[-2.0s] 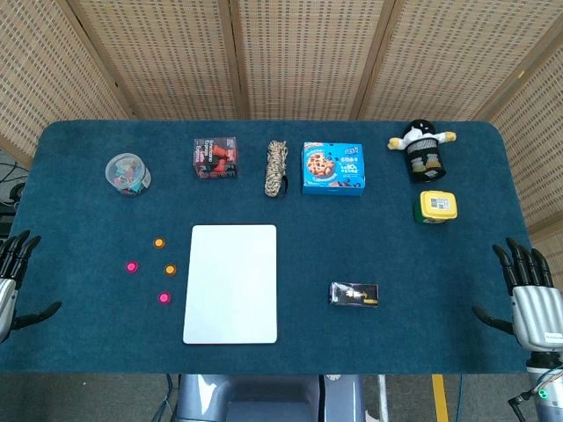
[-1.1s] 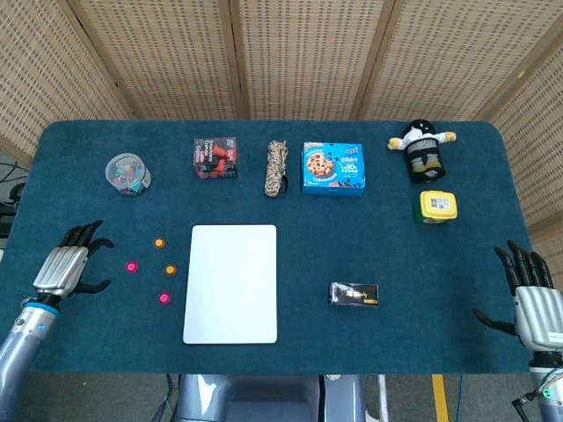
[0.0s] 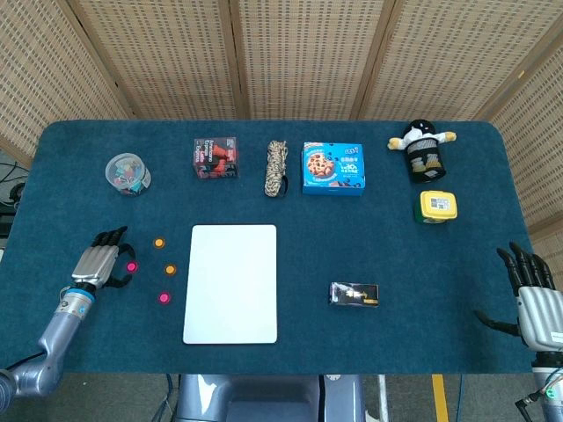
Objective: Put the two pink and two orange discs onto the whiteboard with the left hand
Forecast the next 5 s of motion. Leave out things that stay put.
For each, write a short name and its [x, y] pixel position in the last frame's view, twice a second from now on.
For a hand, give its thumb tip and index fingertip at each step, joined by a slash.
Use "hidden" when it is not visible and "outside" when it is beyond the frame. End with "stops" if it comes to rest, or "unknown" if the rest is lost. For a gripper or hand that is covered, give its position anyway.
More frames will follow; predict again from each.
pink disc: [132, 266] [131, 268] [137, 268] [196, 288] [216, 314] stops
pink disc: [165, 298] [165, 298] [165, 298] hidden hidden [165, 298] [165, 298] [164, 298] [167, 301] [184, 304] [191, 314]
left hand: [131, 276]/[134, 258] [128, 275]/[131, 262] [135, 275]/[137, 261] [192, 295]/[198, 280] [199, 324]/[216, 291] [167, 304]/[176, 285] [163, 305]/[170, 287] [162, 308]/[169, 291] [165, 308]/[171, 294] [181, 311]/[188, 297] [188, 322]/[195, 307]

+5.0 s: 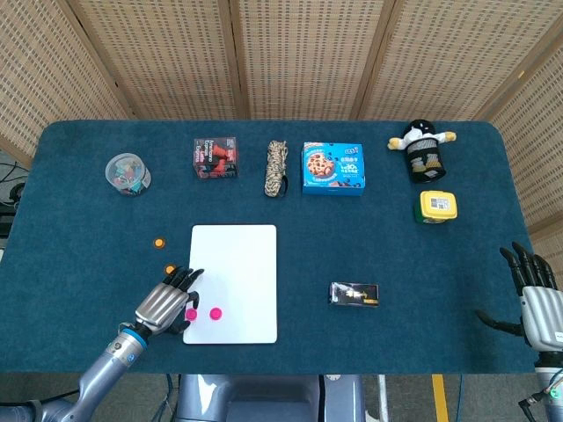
orange disc: [171, 269] [171, 269] [171, 269] [171, 269] [170, 273] [179, 274] [211, 285] stops
left hand: [188, 322]/[195, 307] [168, 291]/[180, 261] [159, 280]/[167, 257] [166, 280]/[173, 262] [166, 280]/[172, 266] [176, 281]/[181, 267] [200, 288]/[206, 272] [167, 266]/[173, 245] [156, 254]/[161, 233] stops

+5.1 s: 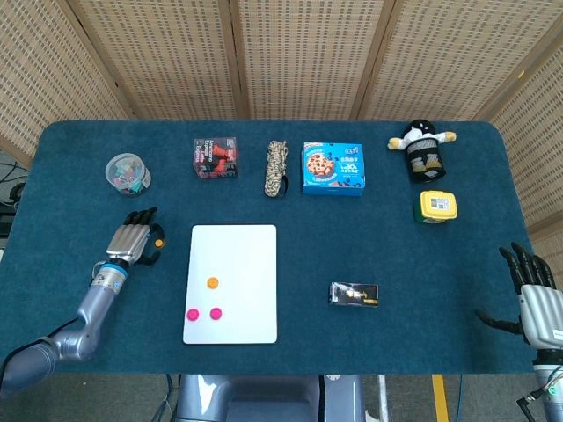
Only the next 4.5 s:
orange disc: [159, 243] [159, 243] [160, 240] [173, 248] [196, 271] [198, 282] [194, 284] stops
left hand: [158, 252]/[163, 237] [158, 251]/[161, 237] [158, 247]/[162, 234] [171, 255]/[175, 242] [192, 277]/[199, 264] [194, 288]/[202, 275] [191, 290]/[199, 278] [191, 292]/[200, 275] [187, 291]/[200, 258] [145, 287]/[146, 233]

